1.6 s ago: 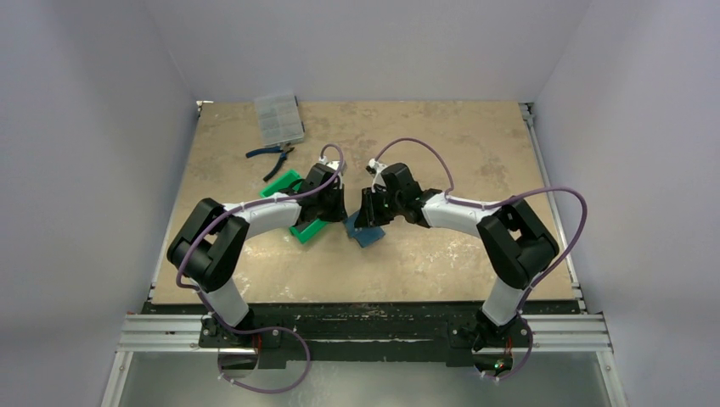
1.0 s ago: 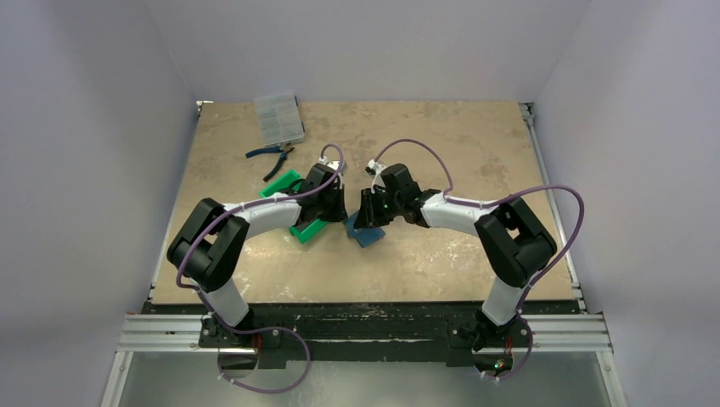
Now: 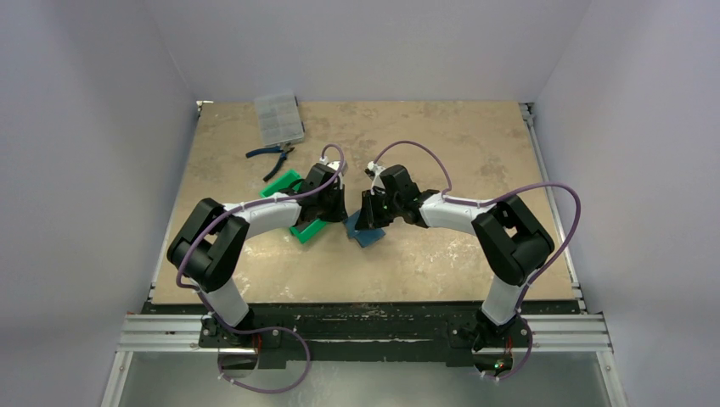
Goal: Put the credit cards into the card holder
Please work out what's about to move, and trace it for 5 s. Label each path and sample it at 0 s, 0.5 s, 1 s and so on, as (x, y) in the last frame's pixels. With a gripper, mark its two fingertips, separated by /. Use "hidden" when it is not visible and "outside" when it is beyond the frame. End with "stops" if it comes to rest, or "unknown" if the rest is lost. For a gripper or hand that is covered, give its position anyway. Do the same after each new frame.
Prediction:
robot's left gripper: (346, 217)/(347, 217) (346, 217)/(347, 217) (352, 215)/(353, 215) (366, 215)/(366, 215) (365, 220)/(366, 220) (365, 220)/(366, 220) (365, 220)/(366, 220) (365, 220)/(366, 220) (365, 220)/(366, 220) (364, 220)/(365, 220) (358, 200)/(359, 200)

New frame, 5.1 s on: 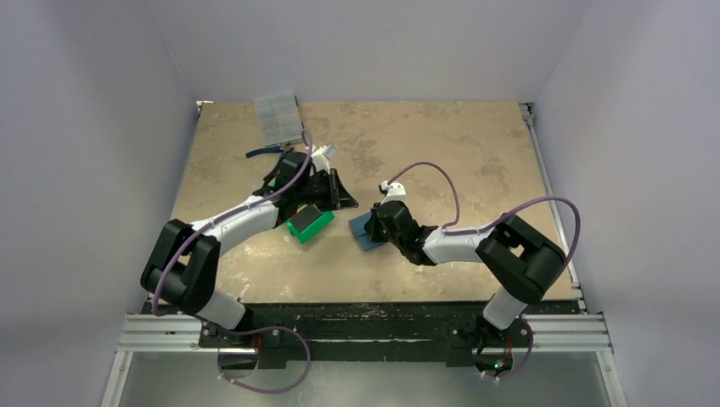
robot's left gripper: (357, 204)/(357, 204) (359, 226)/(359, 226) (360, 231)/(360, 231) (364, 229)/(364, 229) (364, 230)/(364, 230) (365, 232)/(366, 232) (367, 237)/(368, 237) stops

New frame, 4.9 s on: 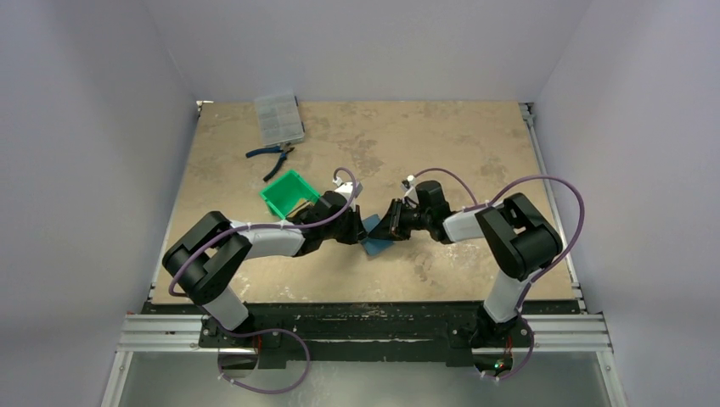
blue card holder: (378, 235) (377, 234) (374, 232) (374, 232) (374, 232) (373, 232) (372, 233) (375, 232) (377, 250) stops
robot's left gripper: (366, 238)/(367, 238) (356, 241)/(359, 241) (367, 222)/(368, 222) (368, 221)/(369, 221) (368, 221)/(369, 221) (368, 221)/(369, 221) (367, 219)/(369, 220) (362, 227)/(364, 227) (350, 222)/(354, 222) (361, 239)/(363, 239) (368, 248)/(369, 249)
robot's right gripper: (370, 233)/(372, 234) (370, 231)/(370, 231) (368, 230)/(368, 230) (373, 232)/(373, 232) (377, 230)/(377, 230) (378, 228)/(378, 228) (378, 228)/(378, 228) (382, 214)/(388, 215) (366, 255)/(372, 256) (373, 231)/(383, 234) (377, 236)/(385, 242)

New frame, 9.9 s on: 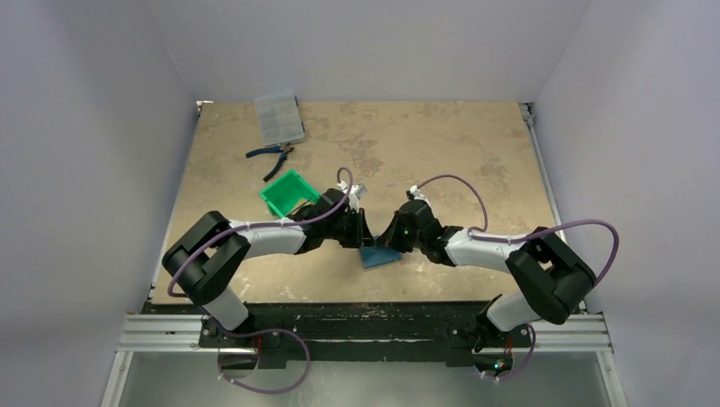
blue card holder: (380, 251) (381, 251) (380, 249) (375, 244) (373, 241) (372, 241) stops
robot's left gripper: (375, 244)/(376, 244) (376, 248)/(377, 248) (377, 248)/(377, 248) (372, 245)/(376, 245) (353, 219)/(361, 219) (371, 220)/(373, 220) (367, 215)/(368, 215) (363, 226)/(364, 226) stops
robot's right gripper: (380, 245)/(380, 245) (375, 242)/(383, 244) (388, 277)/(399, 276) (390, 266)/(394, 266) (379, 218)/(393, 217) (390, 234)/(401, 235) (369, 222)/(379, 223) (364, 228)/(371, 227) (360, 238)/(365, 238) stops

